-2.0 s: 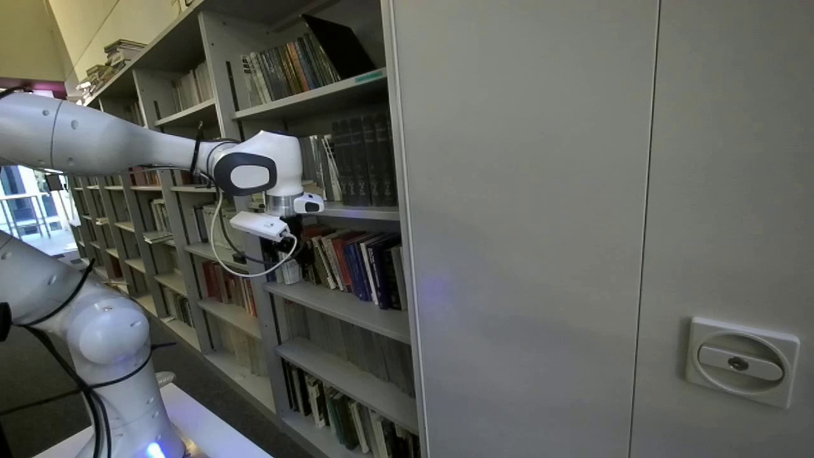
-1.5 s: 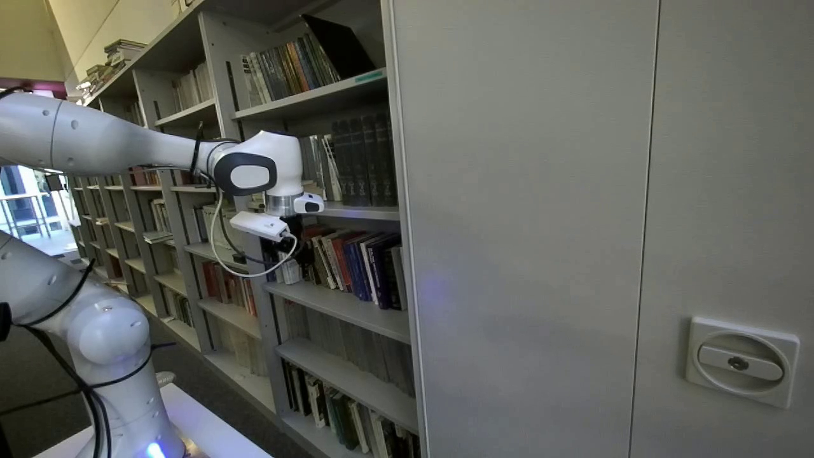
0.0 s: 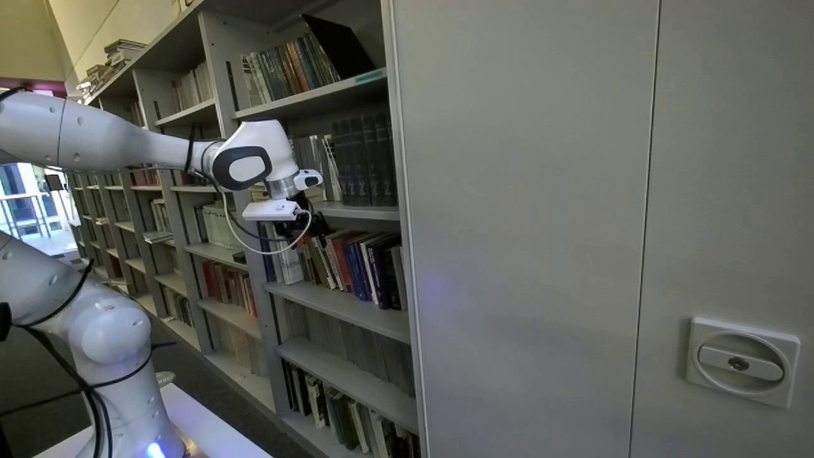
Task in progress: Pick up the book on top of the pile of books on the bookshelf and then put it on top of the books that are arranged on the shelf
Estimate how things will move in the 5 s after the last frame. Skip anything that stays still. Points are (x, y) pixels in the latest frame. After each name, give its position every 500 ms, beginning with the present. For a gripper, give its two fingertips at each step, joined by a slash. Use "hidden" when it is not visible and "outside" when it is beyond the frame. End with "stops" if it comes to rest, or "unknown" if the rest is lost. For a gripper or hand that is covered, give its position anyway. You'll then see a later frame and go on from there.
gripper: (323, 248)/(296, 248) (325, 245)/(298, 246) (330, 221)/(304, 232) (326, 209)/(301, 226) (327, 206)/(304, 224) (324, 180)/(306, 203) (307, 166)/(297, 191) (294, 160)/(286, 185) (287, 166)/(277, 191) (284, 168)/(275, 192) (275, 176)/(266, 200)

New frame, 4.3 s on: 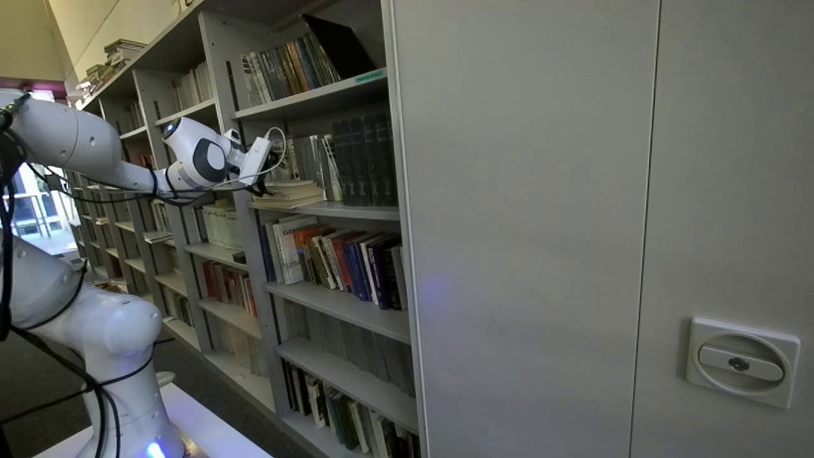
gripper: (284, 168)/(275, 192) (281, 172)/(272, 196) (272, 179)/(263, 202) (270, 175)/(263, 200) (265, 172)/(260, 196) (270, 171)/(265, 194) (276, 180)/(274, 190) stops

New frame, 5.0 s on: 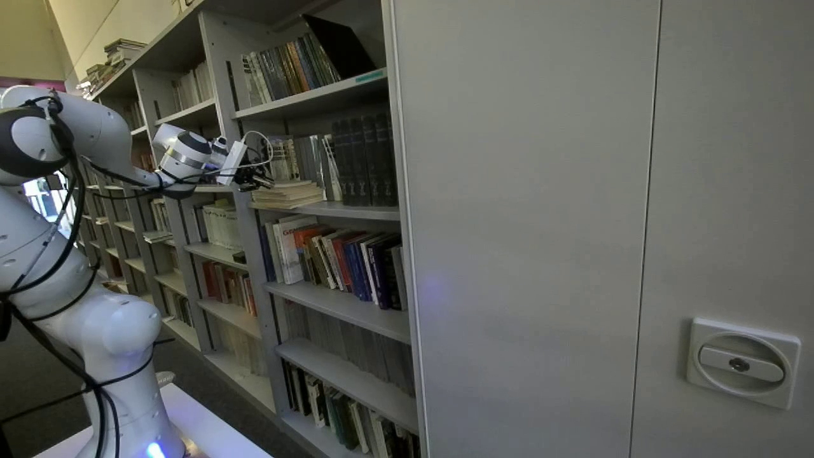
gripper: (273, 183)/(272, 185) (272, 182)/(271, 185) (273, 179)/(268, 189) (266, 174)/(258, 196) (261, 175)/(253, 197) (263, 168)/(254, 190) (265, 171)/(257, 188) (265, 170)/(256, 191) (266, 171)/(257, 191) (266, 177)/(262, 187) (266, 178)/(263, 185)

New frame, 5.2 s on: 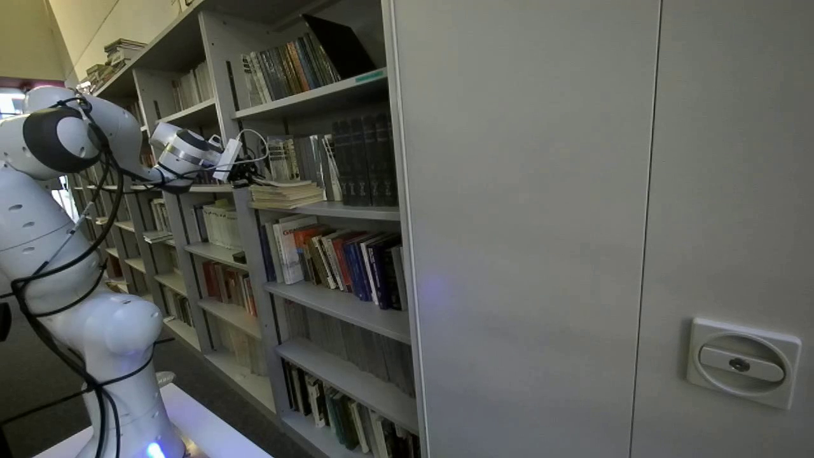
gripper: (265, 180)/(264, 183) (265, 177)/(264, 180) (265, 177)/(264, 180) (264, 181)/(263, 185) (261, 181)/(260, 184) (261, 180)/(259, 185) (260, 173)/(254, 191) (257, 172)/(250, 195) (258, 172)/(251, 194) (261, 168)/(255, 191) (263, 168)/(257, 191)

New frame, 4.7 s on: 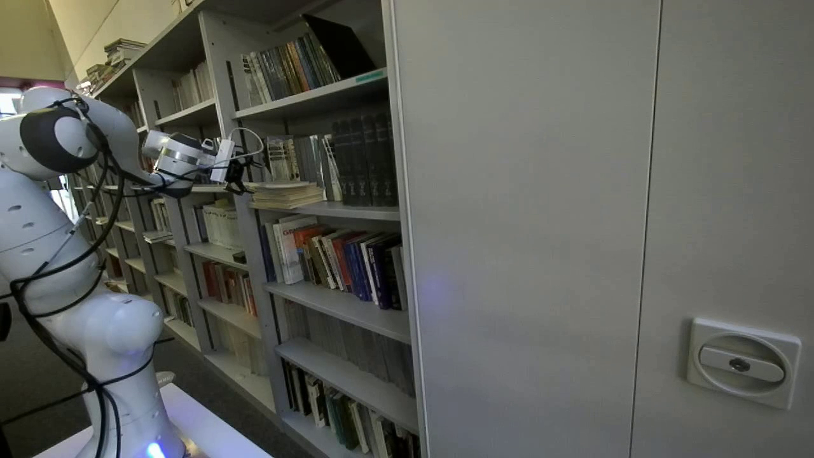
thin pale book: (279, 184) (279, 184) (279, 184) (279, 184) (279, 182) (272, 165) (276, 149) (282, 134) (287, 118) (295, 112) (305, 113)
gripper: (262, 168)/(256, 190) (264, 168)/(258, 191) (268, 173)/(263, 189) (268, 182)/(267, 186) (267, 179)/(266, 183) (260, 161)/(260, 164) (260, 138)/(261, 141) (264, 122)/(265, 126) (277, 120)/(278, 124) (284, 111)/(285, 115) (293, 105)/(294, 109)

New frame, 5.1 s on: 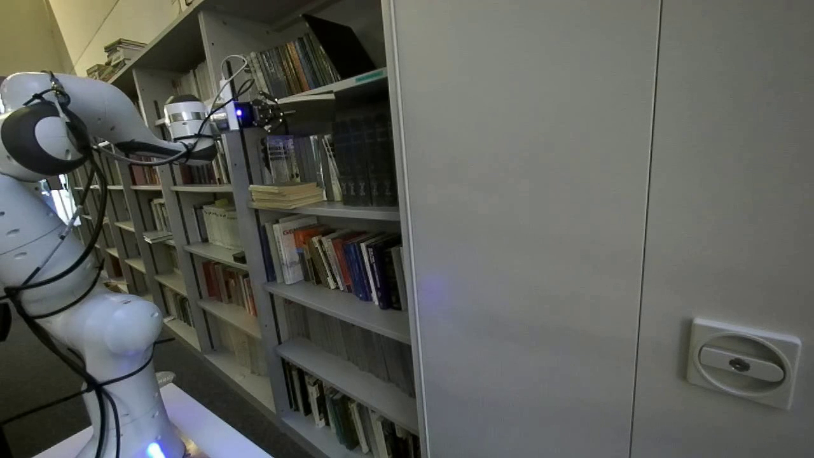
thin pale book: (307, 113) (319, 118) (328, 121) (332, 119) (336, 117) (337, 117) (339, 116) (345, 115) (353, 112) stops
gripper: (295, 106)/(296, 110) (306, 115)/(307, 119) (314, 119)/(314, 123) (318, 115)/(318, 119) (323, 116)/(323, 119) (322, 115)/(322, 119) (322, 116)/(322, 120) (338, 110)/(338, 114) (347, 111)/(347, 115) stops

